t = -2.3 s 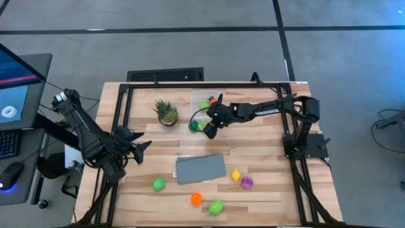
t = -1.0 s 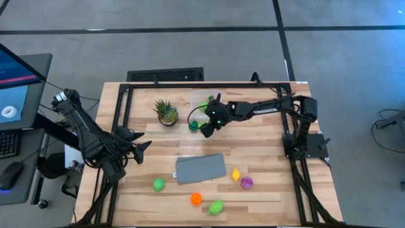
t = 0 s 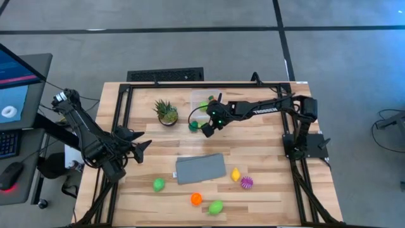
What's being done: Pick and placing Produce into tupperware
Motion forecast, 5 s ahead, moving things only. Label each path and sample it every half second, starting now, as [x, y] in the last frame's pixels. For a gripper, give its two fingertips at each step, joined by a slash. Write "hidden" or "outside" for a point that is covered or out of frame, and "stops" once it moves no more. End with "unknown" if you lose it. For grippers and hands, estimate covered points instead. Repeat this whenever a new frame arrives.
light green toy lettuce: [204, 125] [204, 125] [203, 125] [202, 125] [202, 125] [202, 125] [199, 126] [197, 127] [194, 128] [192, 130] [190, 133]
dark green toy pepper: [194, 127] [194, 127] [194, 126] [193, 126] [192, 126] [192, 126] [190, 126] [186, 127] [182, 127] stops
robot's right gripper: [203, 132]/[212, 126] [203, 129]/[213, 123] [201, 129]/[210, 122] [199, 132]/[209, 125] [199, 131]/[208, 123] [199, 130]/[209, 122] [199, 130]/[208, 122] [196, 135]/[205, 127] [194, 133]/[203, 126] [190, 140]/[196, 131] [193, 140]/[198, 131]

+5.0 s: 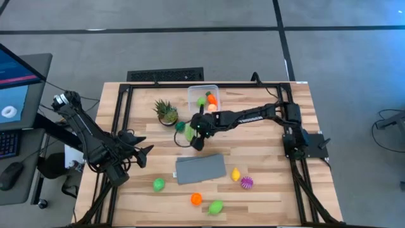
robot's left gripper: [146, 138]/[153, 145] [147, 135]/[155, 141] [156, 132]/[164, 138] [172, 135]/[180, 140] [176, 137]/[185, 138] [180, 131]/[191, 132] [184, 129]/[197, 129] [189, 128]/[201, 129] [179, 131]/[192, 130] [185, 137]/[199, 137] [183, 132]/[197, 132]
robot's right gripper: [193, 140]/[198, 131] [190, 134]/[197, 126] [194, 128]/[197, 116] [213, 127]/[213, 112] [247, 126]/[246, 111] [272, 122]/[270, 107] [274, 122]/[272, 107] [273, 124]/[271, 110] stops

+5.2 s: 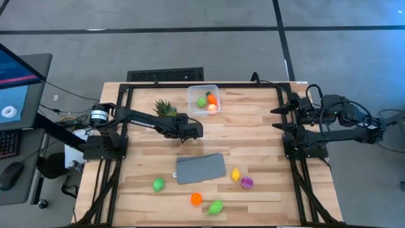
robot's left gripper: [182, 131]/[197, 130] [181, 131]/[196, 131] [183, 132]/[197, 131] [185, 130]/[199, 130] [185, 131]/[199, 131] [184, 134]/[198, 134] [186, 135]/[197, 135] [188, 136]/[197, 136] [189, 136]/[197, 136] [195, 138]/[202, 138] [205, 133]/[212, 134]

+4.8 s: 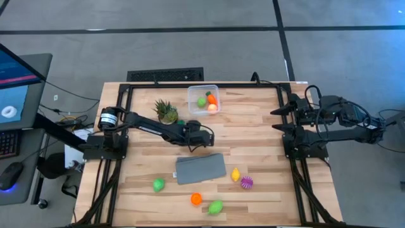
robot's left gripper: [200, 137]/[207, 137] [210, 126]/[217, 128] [206, 109]/[213, 112] [200, 96]/[207, 98] [197, 92]/[204, 94] [196, 91]/[203, 93] [196, 97]/[203, 98] [195, 96]/[202, 98] [195, 96]/[202, 98] [194, 96]/[203, 98] [202, 97]/[210, 101]

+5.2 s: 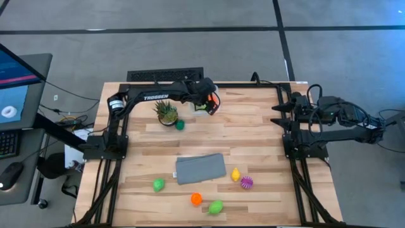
robot's left gripper: [205, 98]/[212, 105] [194, 111]/[196, 121] [189, 120]/[187, 131] [185, 112]/[182, 122] [187, 120]/[185, 131] [186, 121]/[183, 134] [184, 117]/[181, 131] stops
robot's right gripper: [270, 120]/[272, 108] [270, 121]/[272, 110] [270, 121]/[272, 110] [262, 127]/[264, 116] stops

